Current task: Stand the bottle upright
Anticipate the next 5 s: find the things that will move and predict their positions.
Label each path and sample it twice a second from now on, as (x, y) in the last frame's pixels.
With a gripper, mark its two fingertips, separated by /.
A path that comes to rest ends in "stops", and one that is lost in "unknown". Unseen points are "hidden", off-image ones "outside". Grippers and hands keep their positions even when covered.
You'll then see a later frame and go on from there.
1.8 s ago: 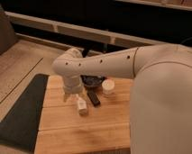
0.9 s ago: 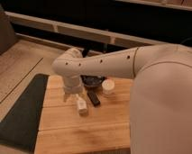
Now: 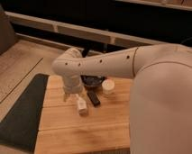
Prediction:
robot's right gripper: (67, 101)/(85, 99) (62, 90)/(79, 83) (57, 83)/(74, 74) (78, 88)/(94, 81) (76, 87)/(91, 81) (73, 85)/(88, 81) (76, 88)/(90, 83) (75, 89)/(89, 85) (72, 94)/(86, 90) (71, 92)/(84, 87) (66, 94)/(79, 88)

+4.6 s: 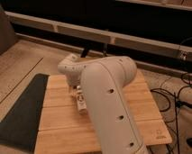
white plastic bottle: (81, 101) (81, 101) hidden hidden hidden (77, 103) (76, 104) (75, 105) hidden hidden hidden
robot's right gripper: (70, 92)/(83, 87) (65, 95)/(78, 88) (62, 95)/(74, 87) (57, 95)/(69, 87) (67, 98)/(80, 91) (73, 98)/(85, 91) (74, 99)/(83, 95) (75, 99)/(78, 98) (76, 90)/(78, 89) (72, 81)/(74, 80) (66, 80)/(67, 78)

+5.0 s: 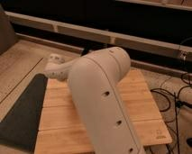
white plastic bottle: hidden (68, 88) (68, 88) (66, 86) (64, 82) (62, 79) (61, 77) (61, 79) (65, 80) (70, 82) (73, 87)
robot's right gripper: (66, 80)/(67, 78) (58, 78)/(59, 77) (58, 78)/(59, 77) (55, 77)/(56, 76) (52, 72)/(53, 71) (52, 64)/(54, 62) (53, 67)/(55, 66) (53, 68)/(55, 67) (58, 68)/(60, 67) (62, 69)/(64, 68) (64, 75)/(66, 74)

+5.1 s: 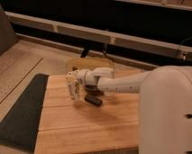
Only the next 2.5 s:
white plastic bottle: (73, 88) (77, 88) (79, 87) (79, 84) (76, 83) (74, 83)
robot's right gripper: (66, 76)/(67, 75) (69, 76)/(71, 75) (72, 75)/(73, 73) (72, 71)/(73, 70) (68, 72)/(69, 71) (67, 75)/(69, 71)

